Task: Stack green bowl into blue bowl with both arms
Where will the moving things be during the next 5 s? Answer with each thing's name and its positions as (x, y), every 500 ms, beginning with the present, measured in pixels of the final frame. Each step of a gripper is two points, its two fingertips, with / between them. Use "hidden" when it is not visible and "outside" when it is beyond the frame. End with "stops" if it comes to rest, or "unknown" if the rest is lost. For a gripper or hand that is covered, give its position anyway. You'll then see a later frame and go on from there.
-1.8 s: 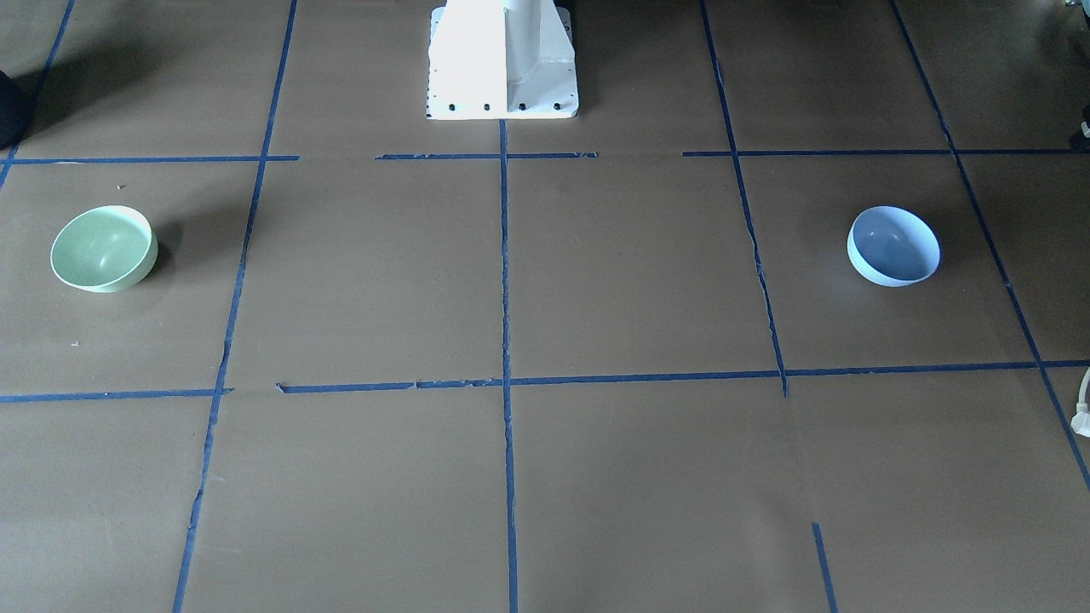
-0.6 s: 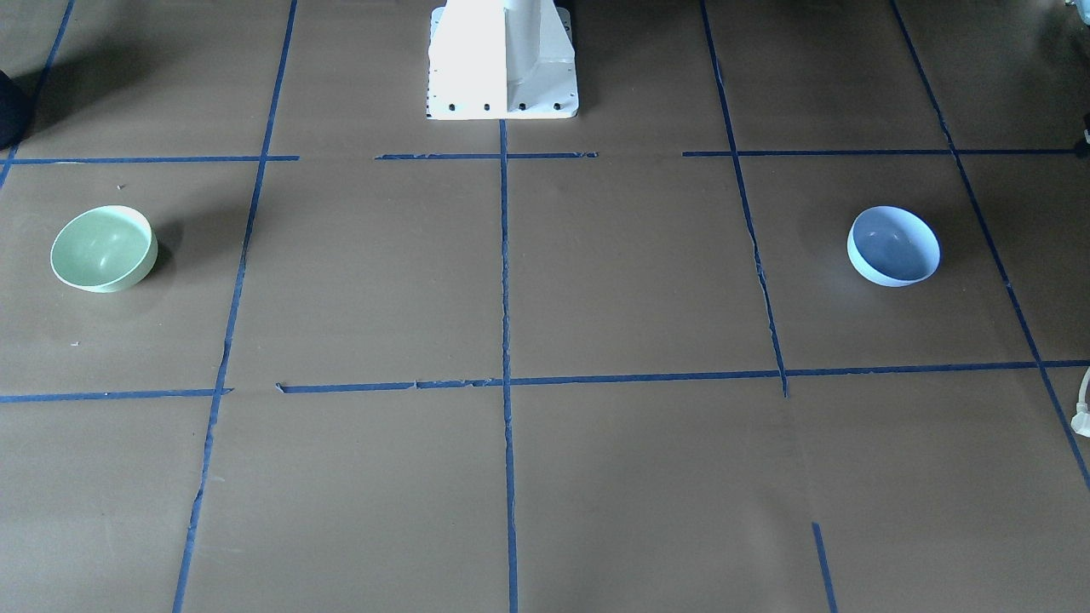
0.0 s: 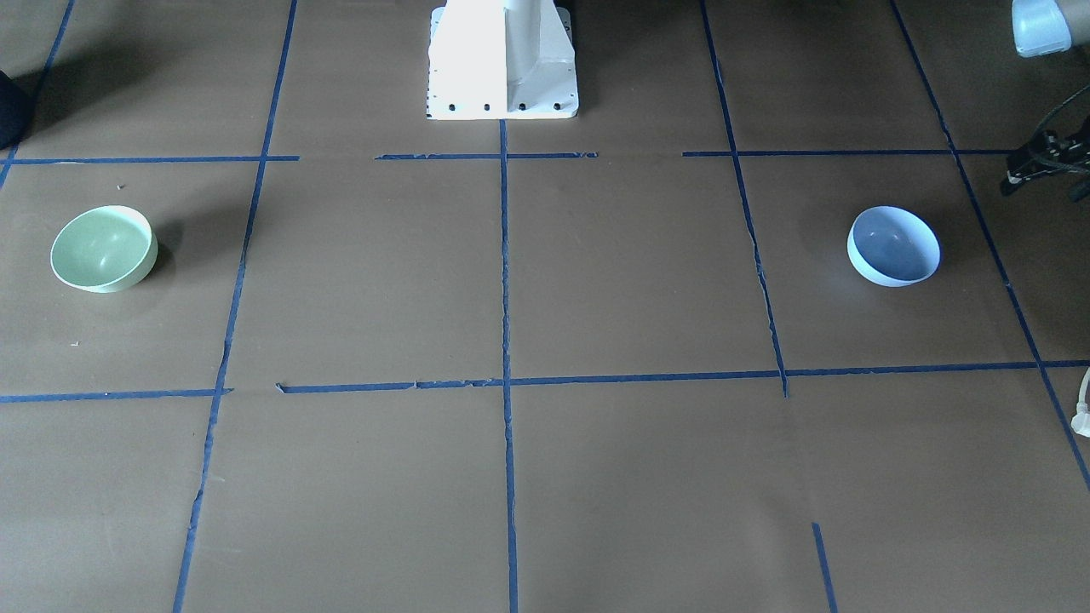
blue bowl: (892, 247) (892, 247) (819, 247) (695, 247) (570, 247) (501, 245) (487, 245) (494, 247) stops
robot's left gripper: (1066, 198)/(1003, 192) (996, 228)/(943, 226) (941, 238)/(899, 236) (865, 261)/(861, 261) (630, 258)/(627, 258) (521, 241)/(518, 241) (531, 245)/(528, 245) (540, 246)/(536, 247) (561, 241)/(524, 244) (571, 235)/(525, 238) (574, 234)/(526, 237)
robot's right gripper: outside outside outside outside outside outside outside outside outside (35, 238)/outside (84, 256)/(31, 265)

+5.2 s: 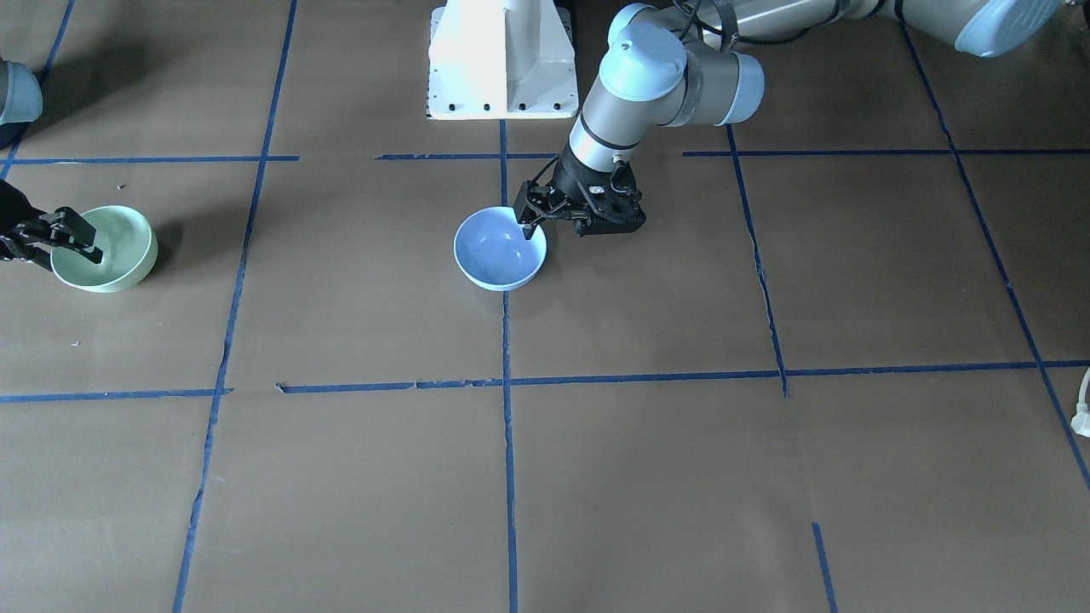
green bowl: (104, 249) (203, 254) (298, 255) (381, 250) (465, 245) (508, 242) (504, 243) stops
robot's left gripper: (574, 233)/(525, 235) (581, 226)/(530, 226) (624, 213)/(566, 209) (637, 213)/(579, 209) (638, 214)/(581, 210) (638, 214)/(581, 211) (658, 218)/(601, 214) (760, 256)/(700, 248) (967, 263)/(898, 257) outside/(1060, 222) outside
robot's right gripper: (97, 256)/(51, 264) (118, 267)/(114, 268) (330, 267)/(327, 268) (452, 246)/(449, 246) (476, 237)/(473, 238) (487, 232)/(457, 234) (365, 240)/(315, 239) (123, 282)/(63, 286) outside outside outside

